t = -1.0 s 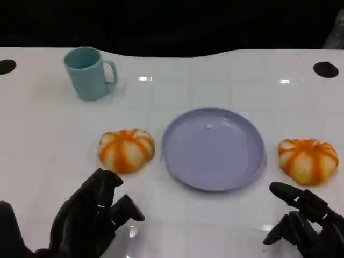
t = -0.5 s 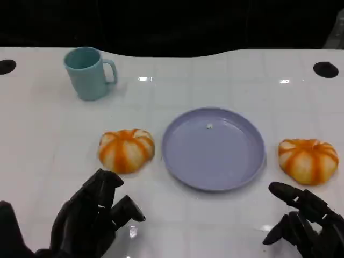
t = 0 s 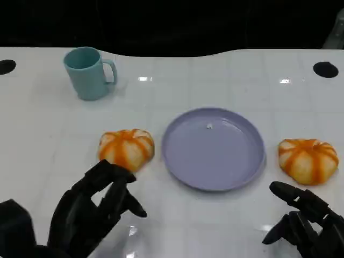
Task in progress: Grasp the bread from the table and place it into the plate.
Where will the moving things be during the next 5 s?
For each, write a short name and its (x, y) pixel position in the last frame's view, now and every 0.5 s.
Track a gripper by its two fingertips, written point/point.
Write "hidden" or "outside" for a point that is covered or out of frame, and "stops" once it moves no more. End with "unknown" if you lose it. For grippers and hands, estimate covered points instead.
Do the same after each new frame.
orange-striped bread bun: (126, 151) (126, 151) (126, 151) (126, 151) (128, 149) (130, 135) (140, 108) (172, 119) (204, 130) (223, 132) (220, 160)
left gripper: (145, 216)/(134, 179) (134, 198)/(140, 144) (128, 182)/(144, 122) (127, 174)/(138, 129) (129, 168)/(136, 131) (133, 154)/(134, 120) (143, 127)/(140, 96) (172, 138)/(174, 106) (201, 149)/(209, 116) (211, 150)/(230, 114) (213, 147)/(224, 105)

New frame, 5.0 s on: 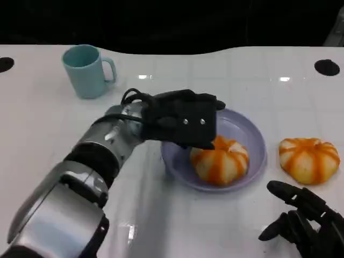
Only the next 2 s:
left gripper: (213, 147)/(224, 105) (206, 123)/(221, 94) (180, 132)/(183, 93) (143, 171)/(124, 134) (144, 211)/(122, 173)

